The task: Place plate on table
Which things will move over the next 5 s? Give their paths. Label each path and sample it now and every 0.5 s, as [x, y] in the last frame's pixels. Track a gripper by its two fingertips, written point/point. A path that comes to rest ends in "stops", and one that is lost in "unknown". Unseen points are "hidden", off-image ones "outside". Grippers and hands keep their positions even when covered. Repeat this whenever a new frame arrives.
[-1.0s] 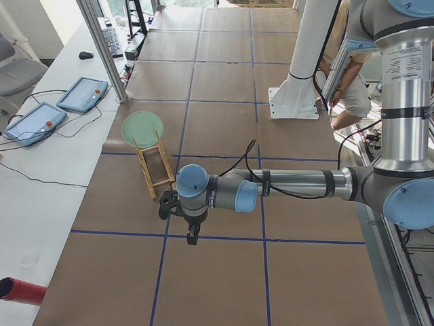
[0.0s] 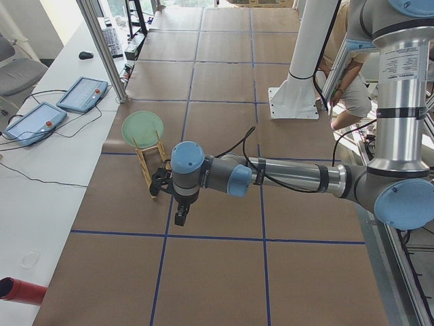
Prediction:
light green plate: [142, 129] [142, 129] [142, 129] [142, 129] [142, 129] [142, 129] [140, 124] [136, 114] [141, 108] [165, 111] [190, 114]
black robot gripper: [179, 225]/[180, 222] [158, 191]/[160, 187] [137, 156]/[139, 153] [131, 135]/[133, 132] [137, 126]/[140, 123] [141, 124]/[144, 122] [141, 119]/[144, 117] [139, 106]/[142, 104] [144, 98]/[147, 96] [161, 101]/[164, 100] [179, 105]/[181, 103]

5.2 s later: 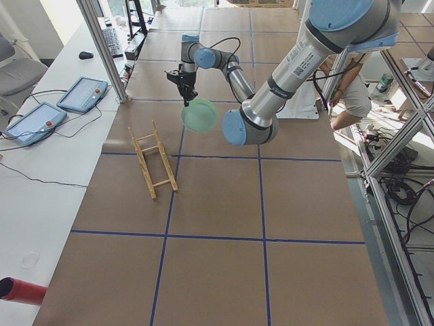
light green plate: [199, 115] [216, 124] [219, 125] [221, 127] stops
black robot gripper: [186, 106]/[189, 105] [203, 117]/[205, 116] [194, 112]/[196, 110] [183, 105]/[184, 102] [171, 98]/[172, 95] [141, 145]/[137, 141] [162, 215]/[161, 211] [185, 260]/[186, 256] [190, 263]/[191, 259] [188, 259]/[189, 254] [187, 256]/[188, 252]

